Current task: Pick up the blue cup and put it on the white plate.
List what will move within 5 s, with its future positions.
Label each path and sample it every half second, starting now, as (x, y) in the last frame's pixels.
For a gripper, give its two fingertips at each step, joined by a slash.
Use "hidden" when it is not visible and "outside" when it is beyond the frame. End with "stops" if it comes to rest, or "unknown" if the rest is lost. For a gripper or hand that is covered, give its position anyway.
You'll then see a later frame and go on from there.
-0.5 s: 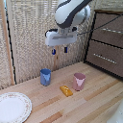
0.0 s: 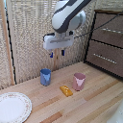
blue cup: (46, 77) (46, 77) (46, 77) (46, 77) (46, 77) (46, 76) (43, 71) (33, 67) (21, 78) (13, 89) (11, 98)
gripper: (62, 55)/(53, 57) (58, 61)/(49, 64) (58, 68)/(48, 70) (58, 75)/(48, 77) (56, 76)/(50, 77) (52, 76)/(52, 76) (49, 69)/(48, 69) (38, 63)/(38, 63) (25, 71)/(25, 71) (18, 92)/(17, 92) (17, 98)/(16, 99)

